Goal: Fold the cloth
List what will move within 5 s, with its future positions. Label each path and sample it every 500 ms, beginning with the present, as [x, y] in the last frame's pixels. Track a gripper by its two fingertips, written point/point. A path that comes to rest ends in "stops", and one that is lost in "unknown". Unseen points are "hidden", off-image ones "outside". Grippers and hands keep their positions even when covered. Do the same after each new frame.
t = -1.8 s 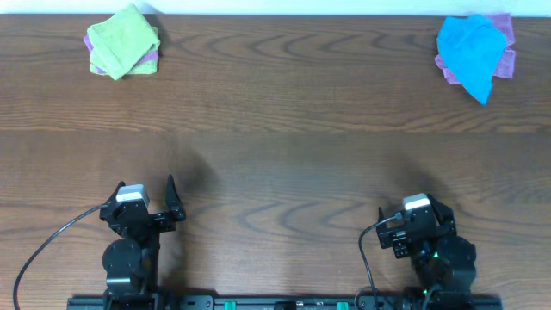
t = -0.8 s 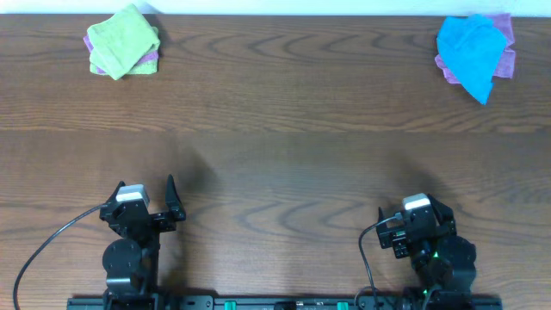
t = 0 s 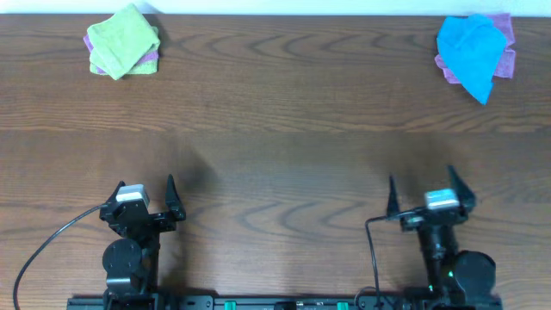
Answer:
blue cloth: [471, 53] [471, 53] [471, 53] [471, 53] [471, 53] [471, 53] [471, 53] [471, 51] [463, 44] [425, 45] [383, 70]
robot's right gripper: [393, 173]/[447, 164] [448, 119]/[495, 134] [485, 81]/[522, 101] [486, 74]/[508, 90] [484, 87]/[488, 90] [483, 79]/[493, 88] [484, 89]/[494, 98] [483, 91]/[483, 91] [470, 54]/[470, 54] [410, 17]/[410, 17] [355, 40]/[355, 40]

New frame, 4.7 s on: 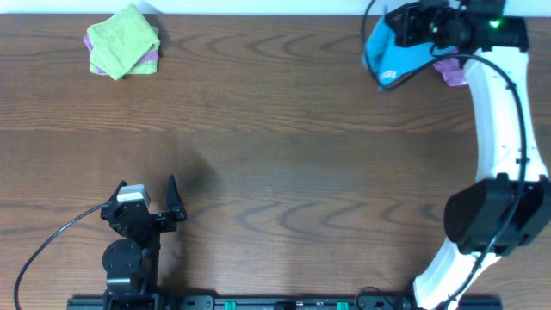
blue cloth: [403, 48] [370, 84] [337, 121] [314, 155] [314, 155] [314, 155] [314, 155] [317, 153] [320, 150] [356, 101] [338, 77]
robot's right gripper: [383, 19]/[383, 19] [342, 56]/[342, 56] [295, 124]/[295, 124] [295, 144]/[314, 109] [345, 128]/[360, 121] [371, 136]/[387, 133] [368, 132]/[384, 130] [369, 130]/[383, 129] [372, 123]/[372, 123] [383, 44]/[383, 44] [354, 14]/[354, 14]

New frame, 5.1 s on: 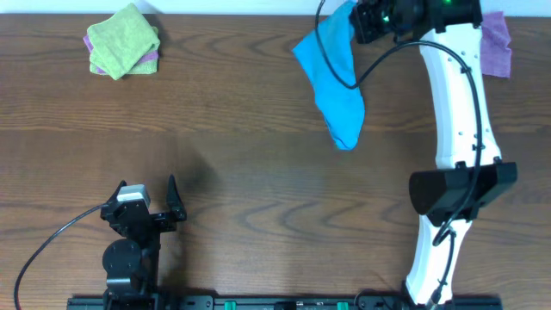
blue cloth: [335, 72] [291, 88] [260, 105] [274, 125] [278, 140] [264, 146] [261, 158] [290, 192] [281, 214] [291, 200] [302, 186]
robot's right gripper: [349, 21]/[349, 21] [280, 57]/[280, 57] [264, 62]/[264, 62] [272, 79]/[272, 79] [302, 87]/[302, 87] [243, 99]/[243, 99] [271, 113]/[271, 113] [327, 180]/[327, 180] [271, 186]/[271, 186] [271, 148]/[271, 148] [329, 128]/[329, 128]

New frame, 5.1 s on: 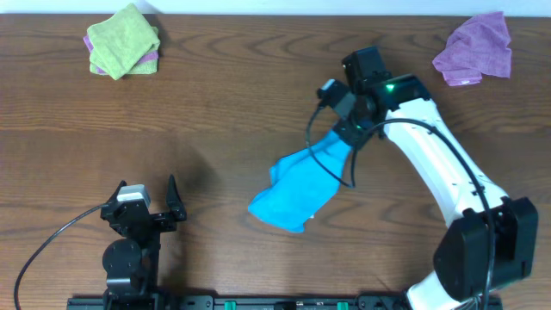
blue cloth: [304, 183] [311, 181] [311, 181] [311, 181] [311, 181] [311, 181] [296, 153] [277, 118] [283, 100] [275, 115] [267, 129]
robot's right gripper: [350, 130]/[350, 130] [320, 148]/[337, 128] [287, 167]/[298, 152] [282, 176]/[294, 165] [278, 171]/[293, 162] [285, 172]/[286, 171] [273, 129]/[273, 129] [271, 93]/[271, 93] [288, 65]/[288, 65] [304, 72]/[304, 72] [282, 101]/[282, 101]

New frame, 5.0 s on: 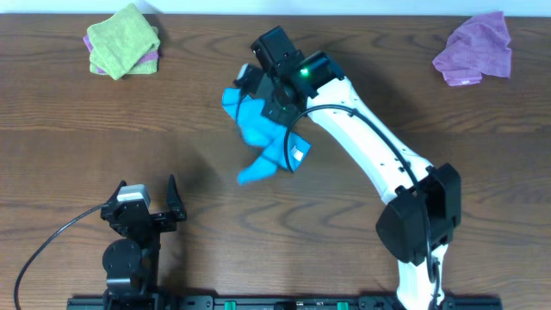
blue cloth: [267, 129] [408, 65] [285, 142] [285, 142] [285, 142] [285, 142] [286, 143] [290, 147] [295, 151] stops
robot's right gripper: [282, 101]/[282, 101] [349, 69]/[349, 69] [246, 151]/[261, 115] [333, 132]/[349, 122] [316, 168]/[316, 168] [322, 183]/[322, 183] [320, 191]/[320, 191] [349, 221]/[349, 221] [343, 202]/[343, 202] [320, 189]/[320, 189] [323, 206]/[323, 206]

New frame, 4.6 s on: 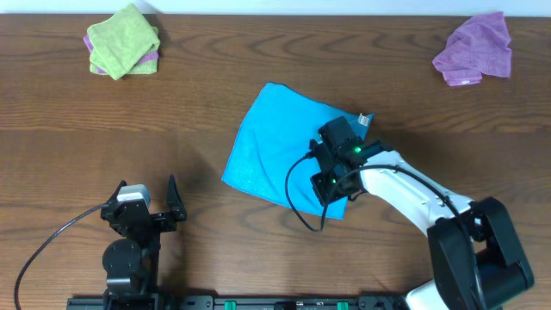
blue cloth: [295, 151] [300, 153] [306, 157] [317, 162] [310, 156] stops
robot's left gripper: [124, 178]/[170, 176] [124, 178]/[170, 176] [124, 178]/[170, 176] [124, 178]/[170, 176] [119, 179]/[165, 175] [143, 175]/[187, 181] stops
robot's right gripper: [321, 195]/[321, 195] [324, 206]/[324, 206] [345, 216]/[345, 216] [355, 210]/[382, 208] [368, 167]/[400, 162] [316, 163]/[338, 156] [296, 137]/[318, 128] [323, 142]/[338, 128] [313, 157]/[323, 140] [313, 159]/[321, 144] [307, 146]/[318, 126]

